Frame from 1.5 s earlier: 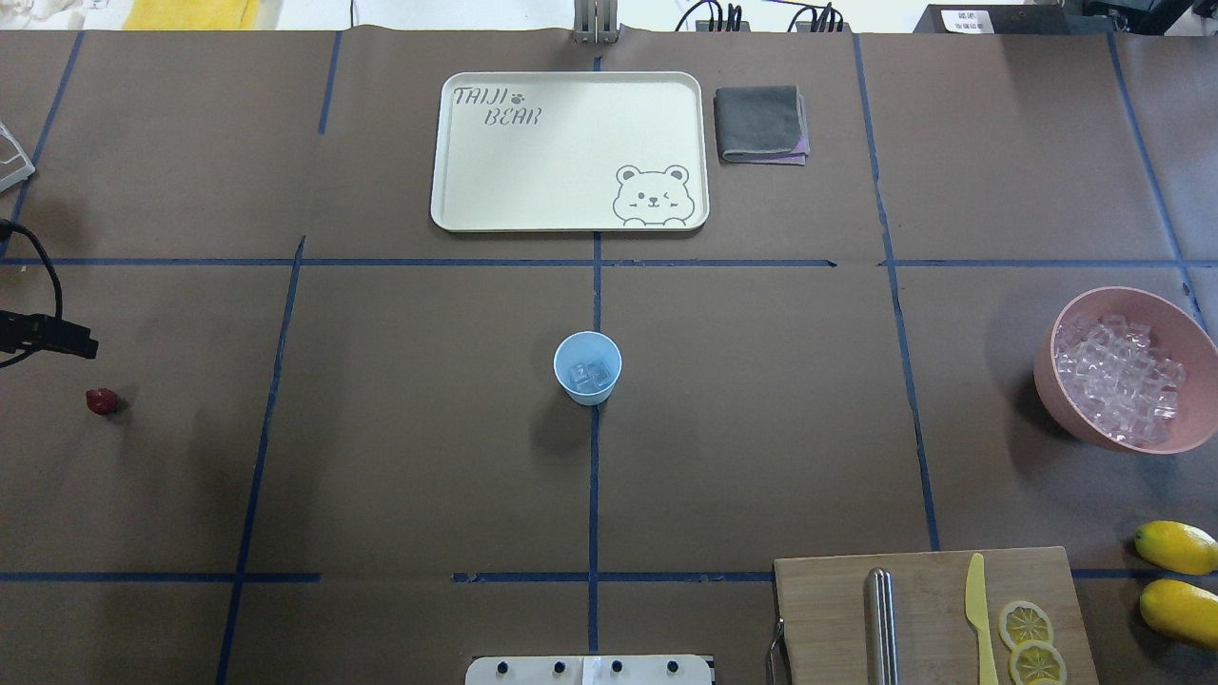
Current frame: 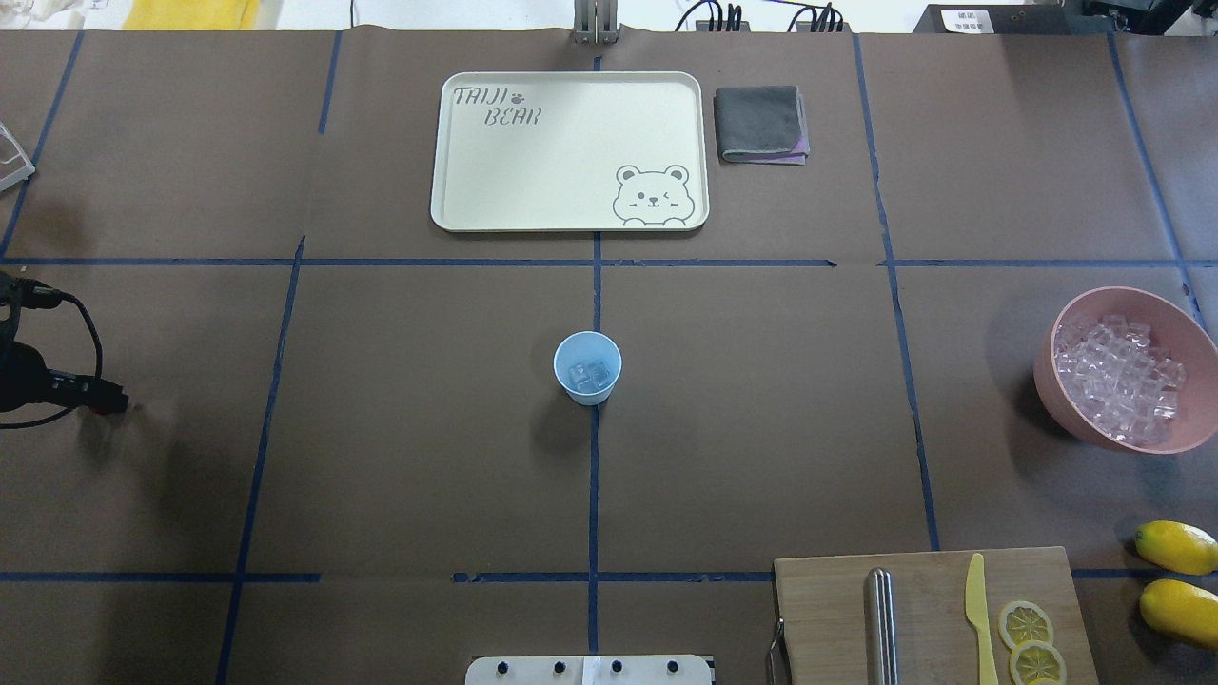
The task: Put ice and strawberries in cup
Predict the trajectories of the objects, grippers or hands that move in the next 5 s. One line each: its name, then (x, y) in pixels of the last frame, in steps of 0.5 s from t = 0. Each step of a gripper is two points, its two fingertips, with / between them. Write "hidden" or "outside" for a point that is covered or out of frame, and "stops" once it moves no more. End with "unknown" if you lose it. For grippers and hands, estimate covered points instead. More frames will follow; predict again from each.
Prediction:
red strawberry: (103, 401) (106, 401) (112, 392) (146, 365) (347, 354) (465, 352) (567, 345) (583, 369) stops
black robot gripper: (89, 401)/(120, 405) (93, 401)/(122, 405) (99, 392)/(127, 396) (131, 365)/(162, 367) (332, 354)/(364, 354) (450, 352)/(482, 352) (551, 345)/(584, 345) (560, 341)/(608, 338) (457, 312)/(504, 314) (324, 275)/(367, 285) (191, 238)/(229, 255)

